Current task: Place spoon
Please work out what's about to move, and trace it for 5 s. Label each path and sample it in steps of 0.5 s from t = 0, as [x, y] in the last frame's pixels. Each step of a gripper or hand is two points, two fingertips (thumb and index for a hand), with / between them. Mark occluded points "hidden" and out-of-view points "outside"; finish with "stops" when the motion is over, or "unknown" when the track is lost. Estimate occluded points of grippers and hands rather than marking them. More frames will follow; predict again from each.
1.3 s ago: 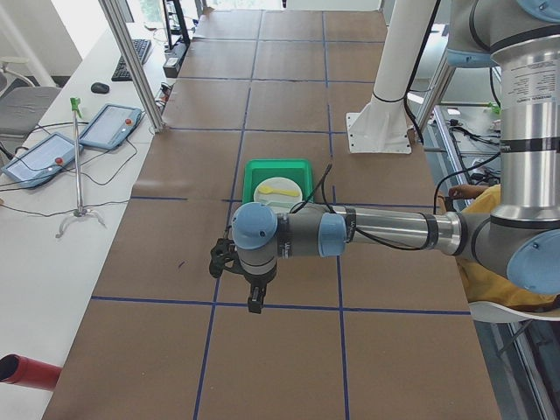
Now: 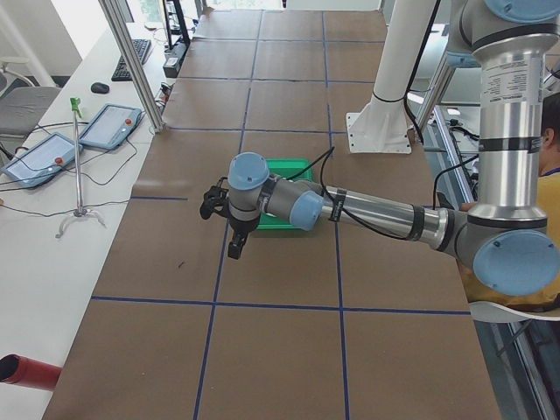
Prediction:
yellow plastic spoon: hidden hidden hidden [277, 190] [277, 189] [277, 188] [272, 174] [275, 169] [281, 170] [281, 173] [280, 176]
black robot gripper: [233, 259]/[235, 255] [250, 235]/[252, 232] [267, 212]/[268, 208] [276, 198]/[277, 194] [276, 195]/[277, 192] [277, 192]/[277, 190] [272, 178]/[273, 177] [275, 174]/[276, 172] [281, 175]/[281, 173] [271, 178]/[272, 175] [260, 181]/[260, 178]
seated person's hand: [466, 208]/[460, 211] [463, 209]/[457, 212] [460, 210]/[455, 213] [458, 210]/[453, 213] stops

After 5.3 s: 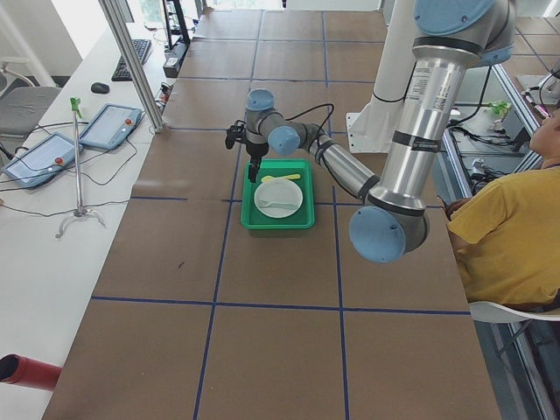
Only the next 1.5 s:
black robot gripper: [252, 183]/[253, 179] [244, 223]/[245, 219] [247, 281]/[249, 276] [248, 312]/[250, 305]

